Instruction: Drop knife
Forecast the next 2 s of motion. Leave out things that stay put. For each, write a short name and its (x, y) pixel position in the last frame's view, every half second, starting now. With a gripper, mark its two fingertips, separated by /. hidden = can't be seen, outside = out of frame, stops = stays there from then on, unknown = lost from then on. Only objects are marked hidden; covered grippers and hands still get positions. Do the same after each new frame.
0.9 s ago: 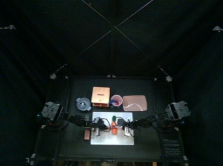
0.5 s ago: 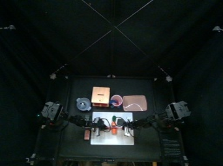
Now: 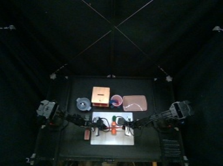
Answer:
red toy knife: (116, 128) (121, 127) (125, 126) (130, 125) (135, 124)
left gripper: (107, 127)/(107, 129) (107, 126)/(107, 128) (106, 124)/(106, 127) (106, 123)/(106, 126) (106, 122)/(106, 126)
right gripper: (122, 126)/(122, 129) (127, 126)/(126, 128) (132, 126)/(131, 128) (137, 125)/(136, 127) (142, 125)/(141, 127)

